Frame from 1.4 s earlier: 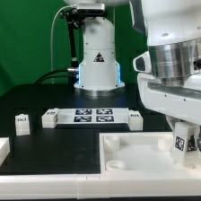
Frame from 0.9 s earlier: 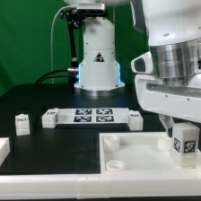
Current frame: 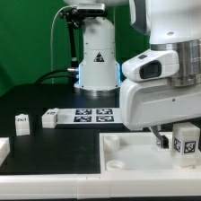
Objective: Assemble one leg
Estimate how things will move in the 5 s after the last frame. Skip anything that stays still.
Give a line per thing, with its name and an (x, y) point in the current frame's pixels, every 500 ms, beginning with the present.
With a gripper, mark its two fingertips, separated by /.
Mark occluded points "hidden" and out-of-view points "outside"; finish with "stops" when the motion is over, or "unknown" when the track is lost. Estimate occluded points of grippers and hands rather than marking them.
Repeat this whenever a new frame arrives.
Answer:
gripper: (167, 147)/outside (173, 146)/(196, 140) (176, 145)/(192, 141) (174, 144)/(193, 143) (179, 141)/(193, 146) (183, 141)/(193, 146) (174, 139)/outside (167, 145)/outside (169, 147)/outside (177, 146)/(194, 143) (174, 145)/(192, 144)

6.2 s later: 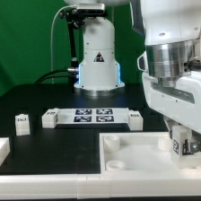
gripper: (179, 142)/(189, 148) (169, 141)/outside (165, 144)/outside (165, 147)/outside (176, 145)/(193, 143) (173, 144)/(192, 144) (174, 142)/(190, 146) (181, 140)/(188, 147) (181, 140)/(189, 148) (171, 139)/outside (166, 143)/outside

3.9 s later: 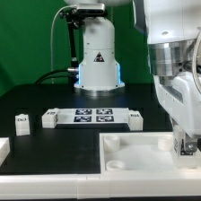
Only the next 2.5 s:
white table leg with markers: (185, 147) (185, 147) (185, 147) (185, 147) (184, 147) (178, 147)
white square tabletop: (149, 157) (149, 157) (149, 157) (149, 157) (149, 157) (144, 155)
gripper: (181, 140)/(188, 148) (171, 139)/(199, 149) (167, 142)/outside (164, 146)/outside (175, 145)/(193, 143) (174, 144)/(192, 144)

